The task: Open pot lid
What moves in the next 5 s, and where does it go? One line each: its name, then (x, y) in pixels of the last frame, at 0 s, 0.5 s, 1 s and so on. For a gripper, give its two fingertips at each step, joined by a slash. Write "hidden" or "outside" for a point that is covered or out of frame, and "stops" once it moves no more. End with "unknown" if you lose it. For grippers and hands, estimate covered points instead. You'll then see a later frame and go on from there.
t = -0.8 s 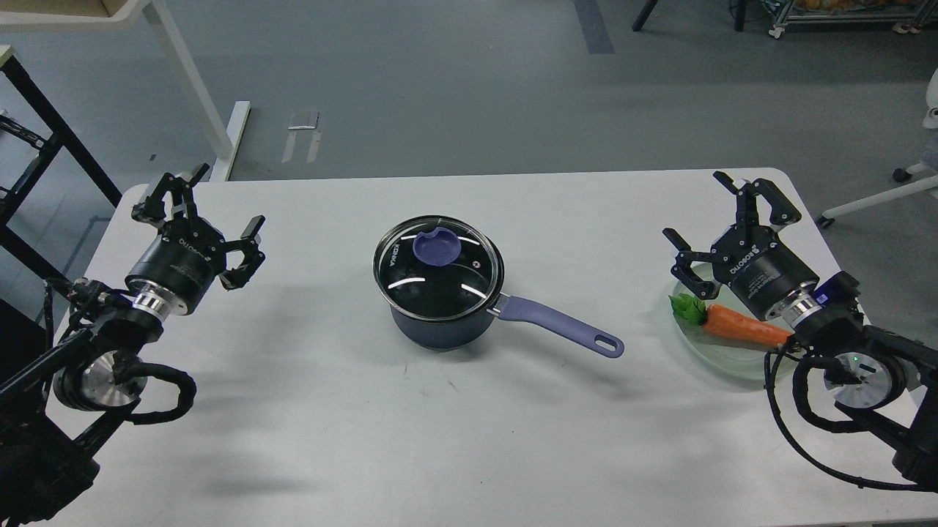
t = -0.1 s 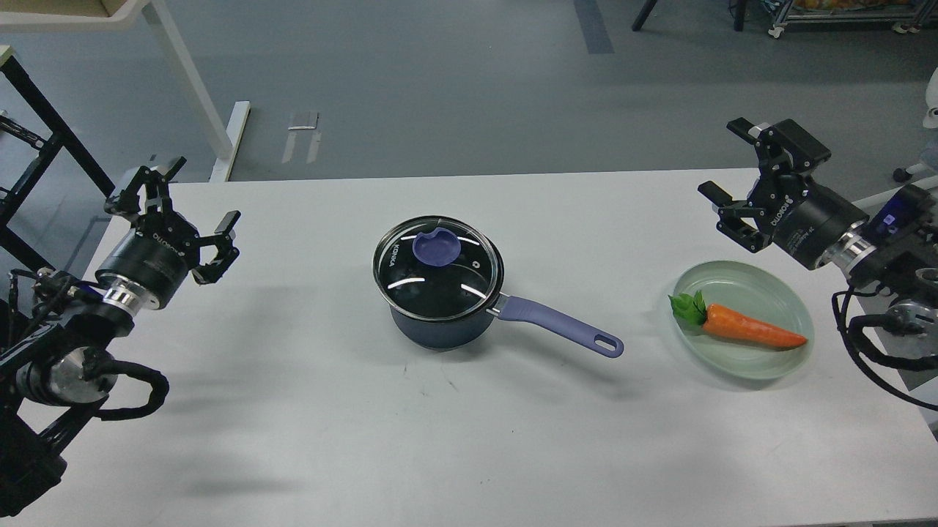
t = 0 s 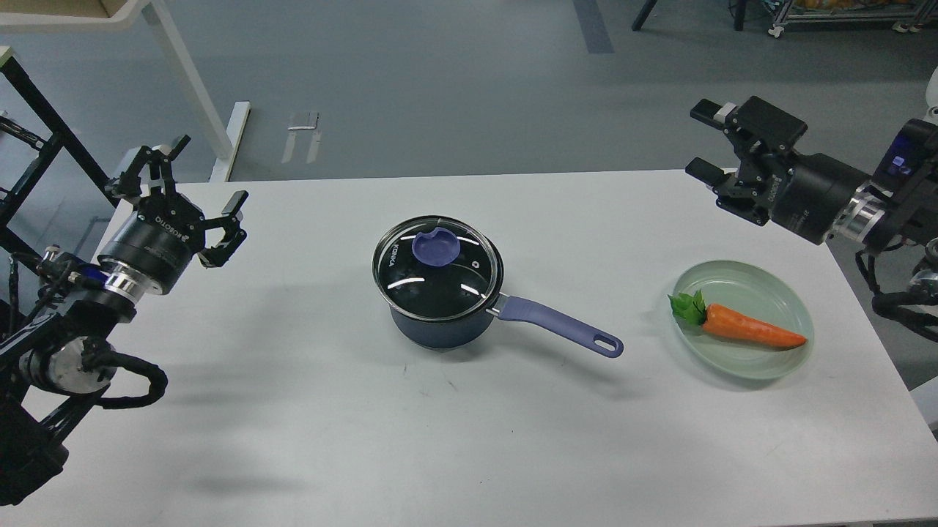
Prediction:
glass lid with purple knob: (438, 268) (438, 268) (438, 268) (437, 269) (435, 272) (432, 274) (432, 274) (431, 275) (430, 278) (428, 274) (343, 253)
robot's left gripper: (185, 141)/(239, 191) (217, 111)/(264, 166) (222, 102)/(270, 158) (228, 96)/(278, 153) (234, 96)/(283, 153) (321, 93)/(326, 135) (452, 241)/(419, 198) (472, 269)/(442, 220) (465, 273)/(442, 234) (462, 263)/(450, 243) (375, 197)/(359, 176)
robot's right gripper: (703, 102)/(692, 158) (599, 286)/(633, 260) (563, 351)/(583, 309) (565, 358)/(579, 326) (561, 346)/(568, 328) stops

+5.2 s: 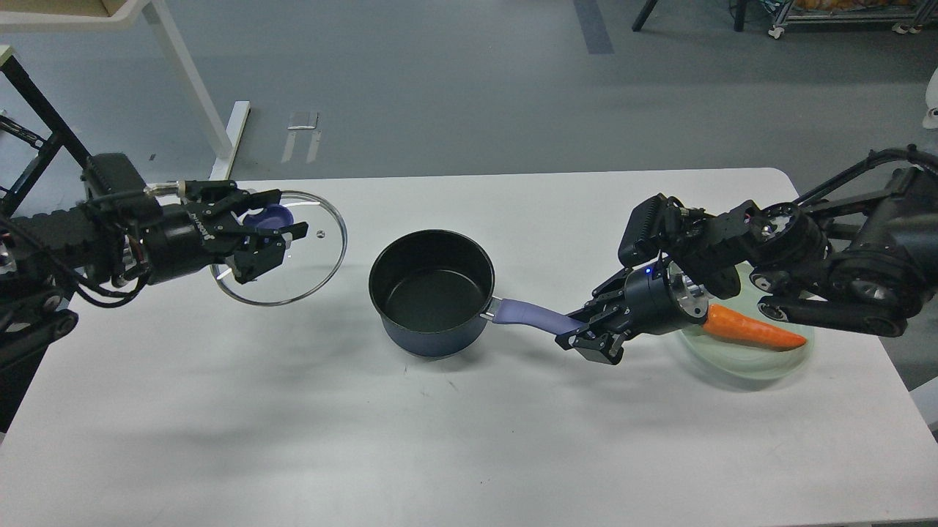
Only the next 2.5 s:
glass lid with purple knob: (278, 247) (243, 314) (241, 342) stops
robot's left gripper: (304, 226)/(288, 207) (267, 295)/(249, 277) (263, 329)/(241, 307) (266, 332)/(228, 294) (245, 231)/(199, 214) (203, 119)/(187, 158)
robot's right gripper: (556, 345)/(563, 329) (557, 345)/(564, 328) (556, 343)/(563, 326) (556, 343)/(563, 326) (557, 355)/(577, 308) (574, 157)/(610, 162)

